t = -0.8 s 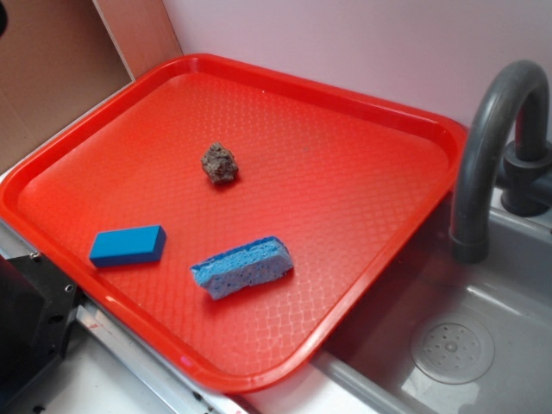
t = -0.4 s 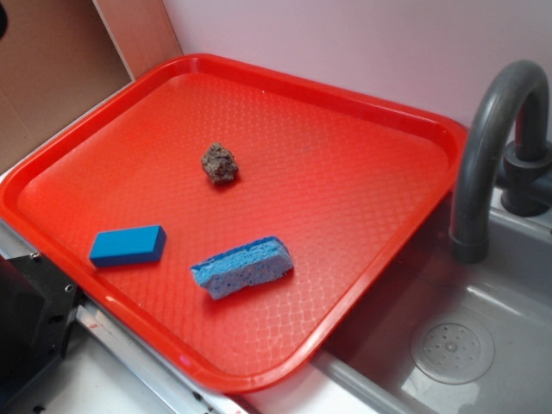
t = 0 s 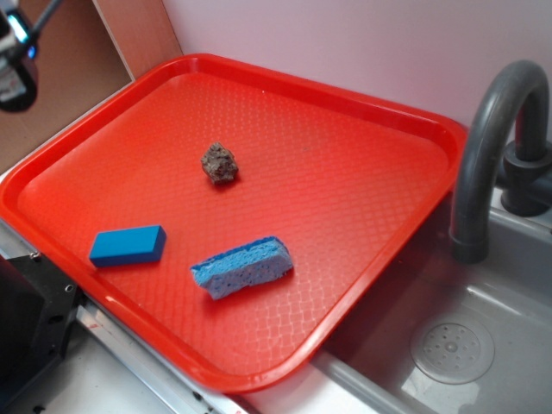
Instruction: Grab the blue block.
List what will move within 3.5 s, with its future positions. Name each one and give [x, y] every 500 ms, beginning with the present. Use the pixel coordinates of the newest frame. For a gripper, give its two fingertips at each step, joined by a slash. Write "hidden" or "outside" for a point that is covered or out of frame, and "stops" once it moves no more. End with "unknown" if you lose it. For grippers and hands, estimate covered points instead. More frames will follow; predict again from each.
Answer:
blue rectangular block: [128, 246] [128, 246] [128, 246] [128, 246] [129, 244] [126, 245] [108, 194] [74, 58]
robot's right gripper: [34, 50]/[40, 79] [108, 130]/[72, 169] [120, 180]/[94, 225] [135, 208]/[119, 255] [153, 222]/[140, 270] [160, 246]/[147, 287] [131, 189]/[129, 227] [94, 41]/[123, 68]

